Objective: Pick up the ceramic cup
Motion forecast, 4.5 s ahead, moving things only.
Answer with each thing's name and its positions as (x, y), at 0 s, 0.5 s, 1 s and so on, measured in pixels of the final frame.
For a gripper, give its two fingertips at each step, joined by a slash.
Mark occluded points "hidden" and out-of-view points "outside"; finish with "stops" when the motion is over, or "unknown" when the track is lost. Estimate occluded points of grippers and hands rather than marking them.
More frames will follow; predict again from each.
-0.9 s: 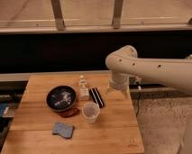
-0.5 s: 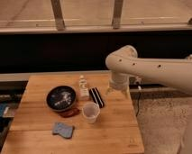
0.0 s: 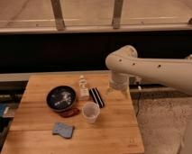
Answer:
robot's right gripper: (108, 94)/(126, 97) (108, 94)/(126, 97) (108, 94)/(126, 97) (105, 95)/(123, 97) (99, 98)/(118, 100) (95, 105)/(113, 107) (91, 112)/(109, 113) (92, 114)/(103, 115) (95, 114)/(96, 115) (96, 106)/(97, 106)

